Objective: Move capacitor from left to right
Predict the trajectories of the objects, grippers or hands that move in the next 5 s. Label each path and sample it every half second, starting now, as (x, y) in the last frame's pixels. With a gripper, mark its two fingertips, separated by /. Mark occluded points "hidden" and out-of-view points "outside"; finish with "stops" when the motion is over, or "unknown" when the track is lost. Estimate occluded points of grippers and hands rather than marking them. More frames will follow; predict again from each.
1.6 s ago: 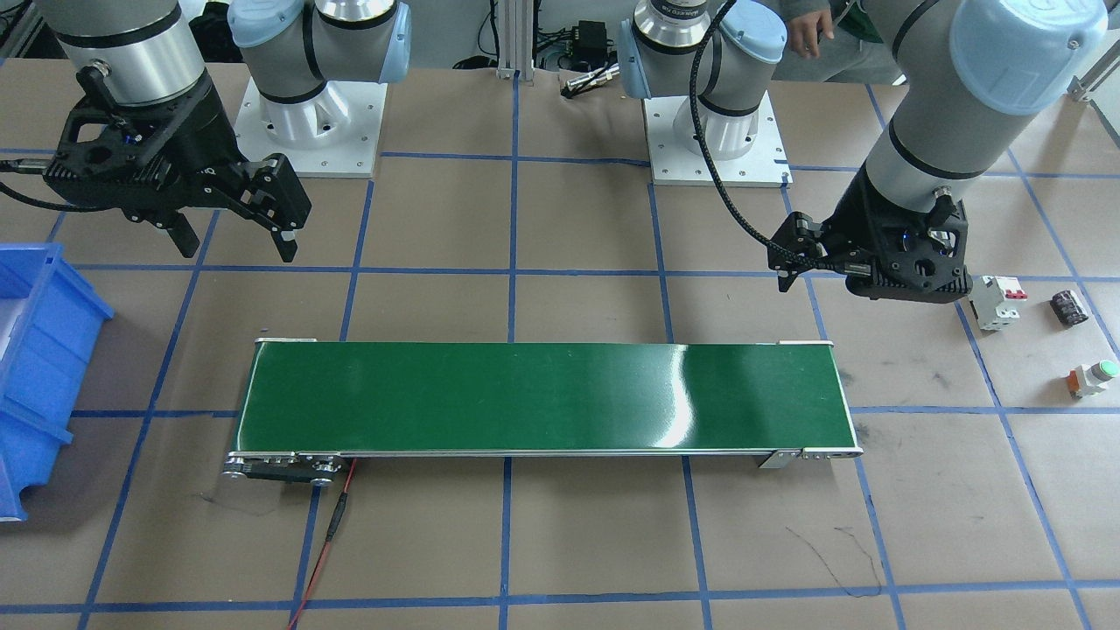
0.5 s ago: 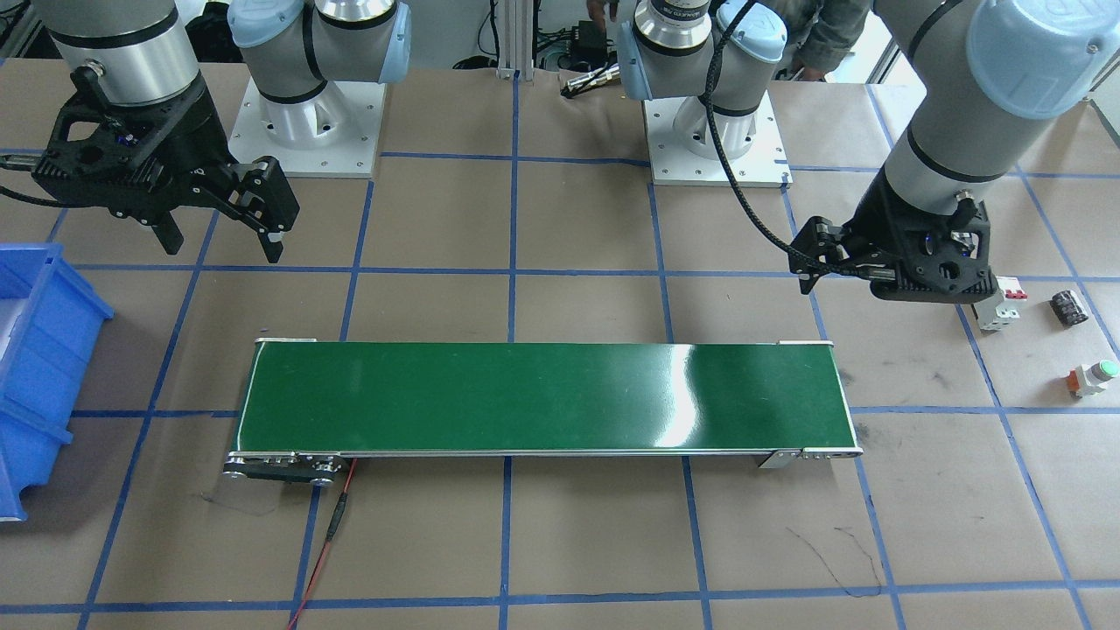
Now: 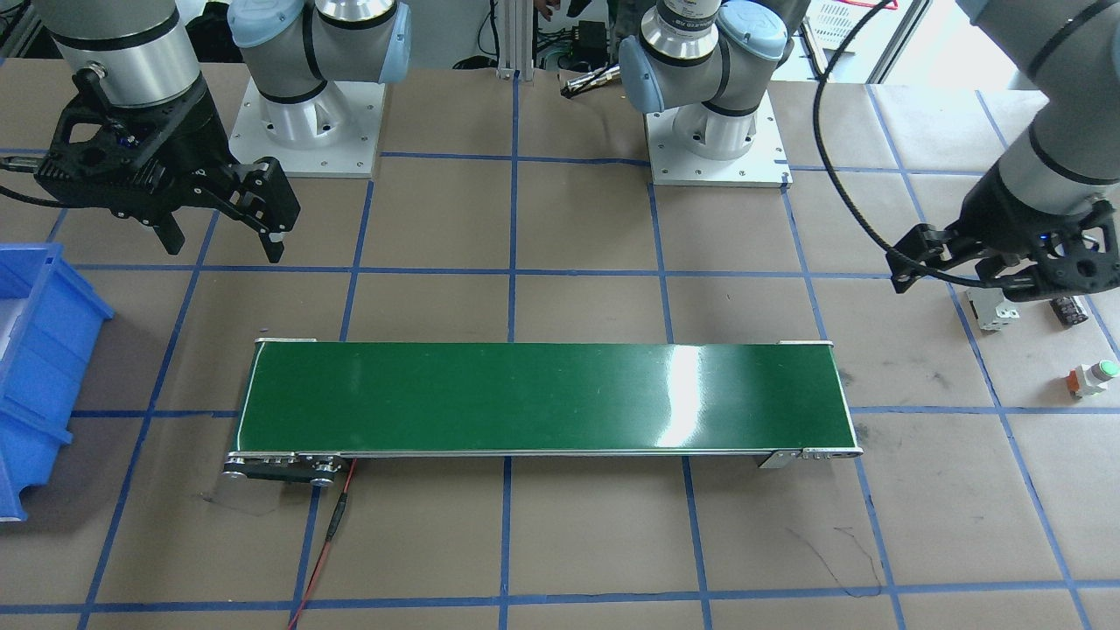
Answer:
robot's left gripper: (979, 275)/(902, 286) (1071, 245)/(1000, 265) outside/(1079, 238) outside/(1103, 248) outside/(1114, 274) outside/(1097, 301) outside/(1089, 307) (1114, 312)/(1065, 313) (1086, 312)/(1040, 312) (1087, 303)/(1041, 304) (1089, 295)/(1045, 296)

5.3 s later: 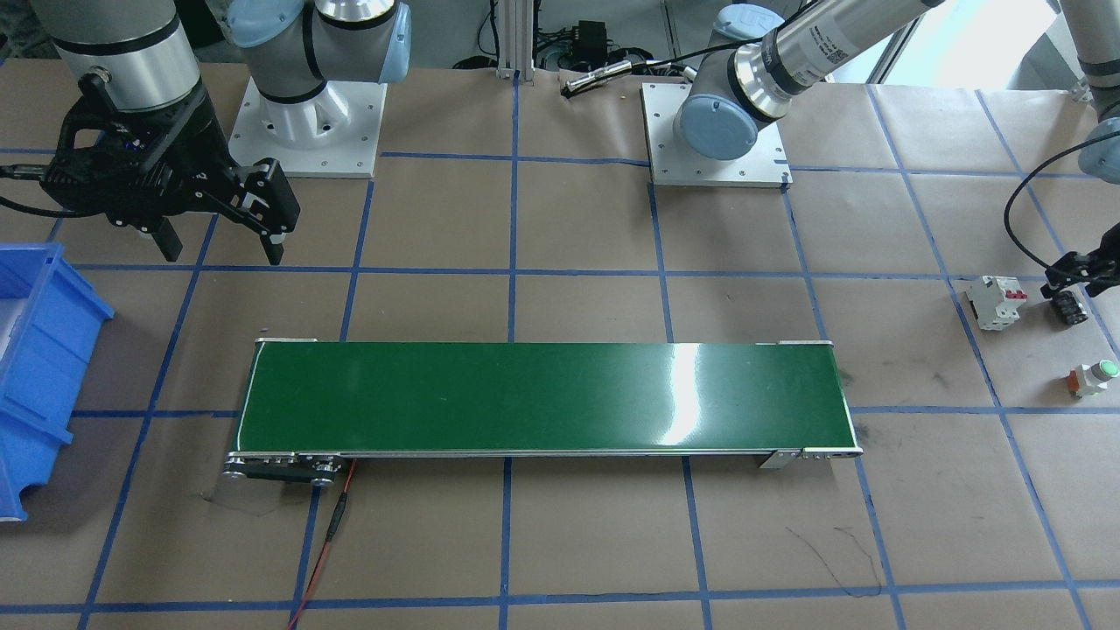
robot's left gripper: (1086, 293)/(1045, 295) (1082, 295)/(1045, 296) (1080, 298)/(1044, 299) (1082, 301)/(1046, 301) (1087, 301)/(1050, 302) (1090, 304)/(1055, 307) (1092, 313)/(1059, 316) (1082, 317)/(1054, 320) (1075, 319)/(1059, 320) (1093, 314)/(1075, 316) (1111, 286)/(1090, 290)

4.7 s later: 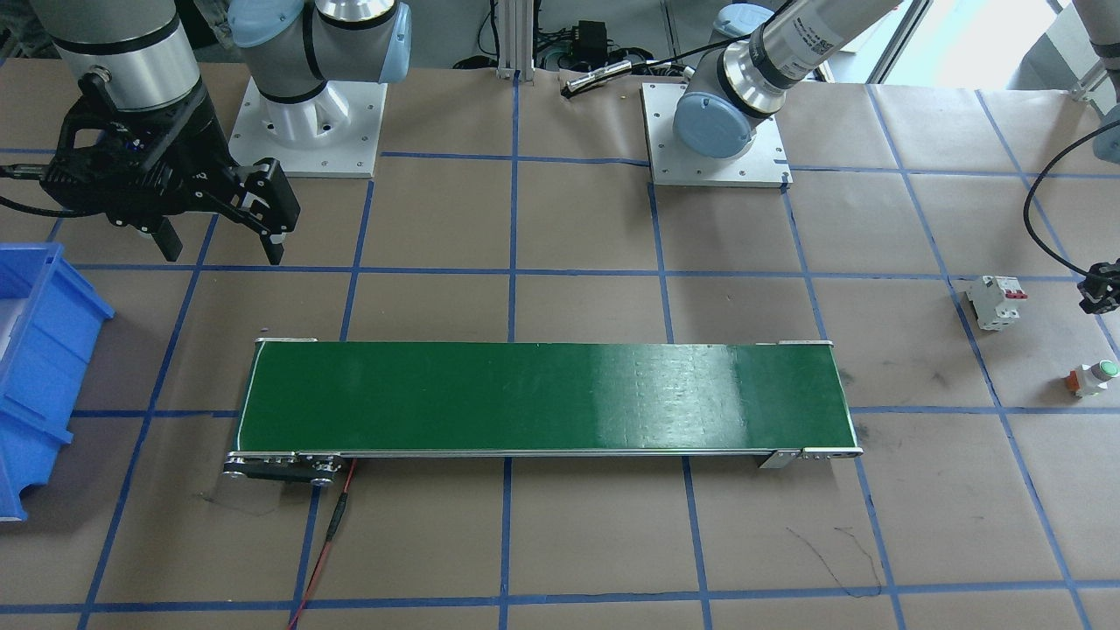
black cylindrical capacitor: (1095, 299) hidden hidden hidden hidden hidden hidden hidden hidden hidden (734, 403)
robot's left gripper: (1104, 307)/(1085, 310) (1106, 279)/(1084, 284) (1015, 325)/(993, 332) (888, 352)/(865, 360) (820, 364)/(798, 371) (805, 393)/(782, 398) (784, 408)/(760, 409) (782, 408)/(758, 409) (779, 411)/(755, 411) (793, 406)/(748, 407) (830, 365)/(759, 367)

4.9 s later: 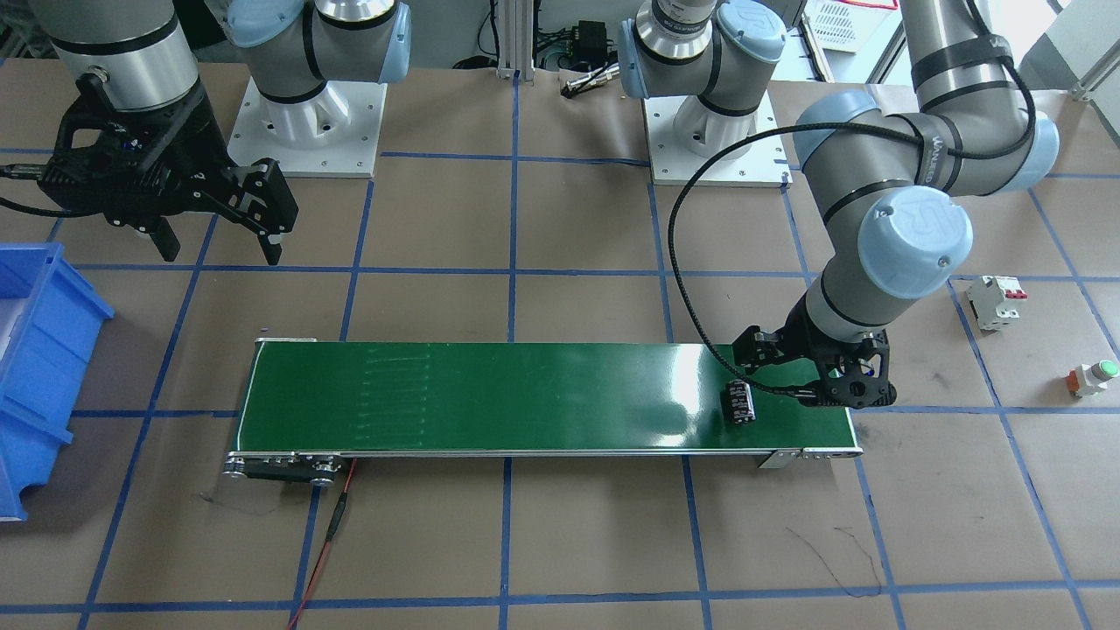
black cylindrical capacitor: (740, 403) (708, 403) (676, 403) (644, 403) (617, 403) (588, 402) (559, 402) (530, 401) (500, 401) (470, 401) (440, 401)
robot's left gripper: (819, 368)/(750, 370) (867, 355)/(790, 359) (878, 330)/(797, 335) (847, 308)/(768, 308) (811, 279)/(737, 276) (823, 271)/(748, 269) stops
robot's right gripper: (272, 259)/(178, 255) (273, 257)/(180, 254) (288, 265)/(200, 263) (300, 279)/(215, 279) (314, 308)/(236, 310) (351, 341)/(279, 346) (371, 345)/(304, 351) (382, 353)/(317, 358) (385, 353)/(321, 358) (388, 353)/(326, 357) (389, 365)/(328, 368)

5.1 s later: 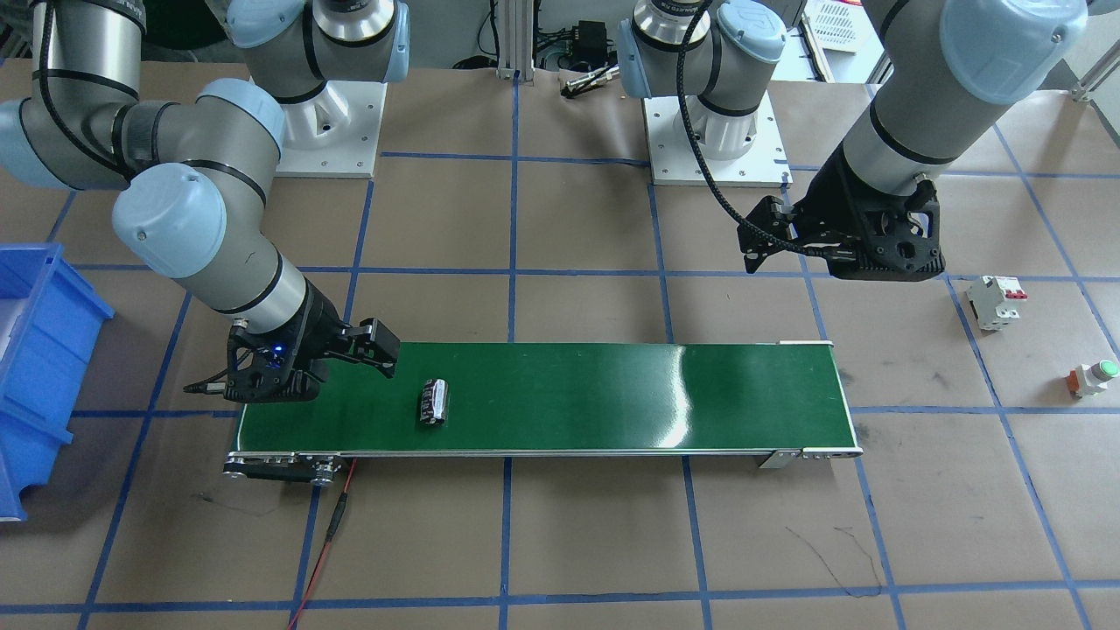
black cylindrical capacitor: (432, 403) (403, 403) (374, 404) (357, 405) (331, 404) (224, 385) hidden hidden hidden hidden hidden
robot's right gripper: (389, 369)/(328, 373) (390, 379)/(330, 383) (392, 392)/(335, 395) (383, 400)/(346, 401) (353, 399)/(328, 399) (234, 375)/(204, 374) (49, 351)/(16, 351) outside outside (6, 371)/outside (17, 383)/outside

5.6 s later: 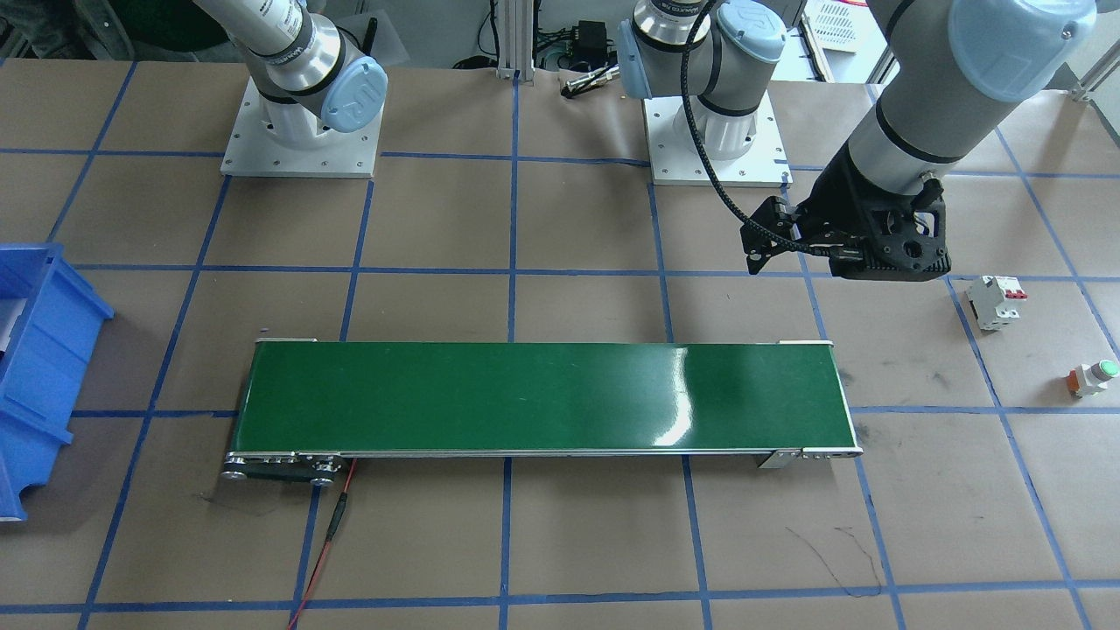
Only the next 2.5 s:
robot's left gripper: (829, 270)/(754, 269) (829, 270)/(754, 269) (830, 270)/(755, 269) (831, 270)/(756, 269) (840, 233)/(762, 231) (856, 210)/(775, 210)
robot's right gripper: (1, 383)/outside outside outside (40, 272)/outside (206, 274)/(114, 269) (295, 270)/(207, 266)

